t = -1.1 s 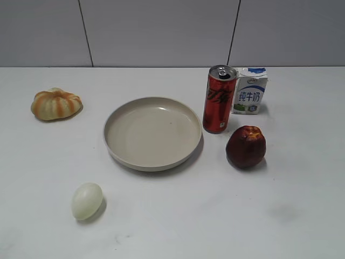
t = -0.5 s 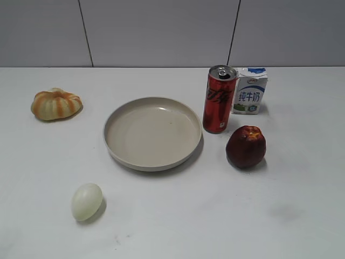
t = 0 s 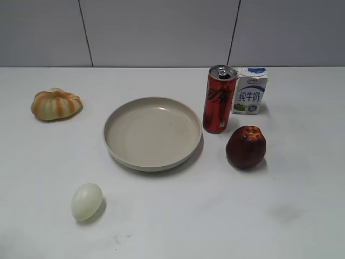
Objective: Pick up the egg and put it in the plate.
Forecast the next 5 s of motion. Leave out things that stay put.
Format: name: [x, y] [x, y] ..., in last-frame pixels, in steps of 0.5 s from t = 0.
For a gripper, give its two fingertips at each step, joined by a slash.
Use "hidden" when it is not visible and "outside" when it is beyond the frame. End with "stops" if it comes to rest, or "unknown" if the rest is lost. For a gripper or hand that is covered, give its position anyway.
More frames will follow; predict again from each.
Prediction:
pale white egg: [87, 202] [87, 202] [87, 202] [87, 202] [90, 204] [90, 206] [117, 146] [142, 116] [157, 128] [163, 137] [154, 136]
robot's left gripper: outside outside/[7, 196] [38, 162]/[66, 176] [72, 184]/[105, 202] [74, 204]/[107, 219] [84, 206]/[106, 214] [100, 151]/[120, 161] [144, 110]/[162, 119] [140, 112]/[167, 125] [71, 89]/[101, 98] outside/[29, 85]

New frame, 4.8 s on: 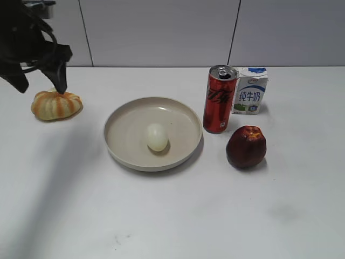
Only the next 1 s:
robot's left gripper: [27, 89]/[58, 93] outside outside

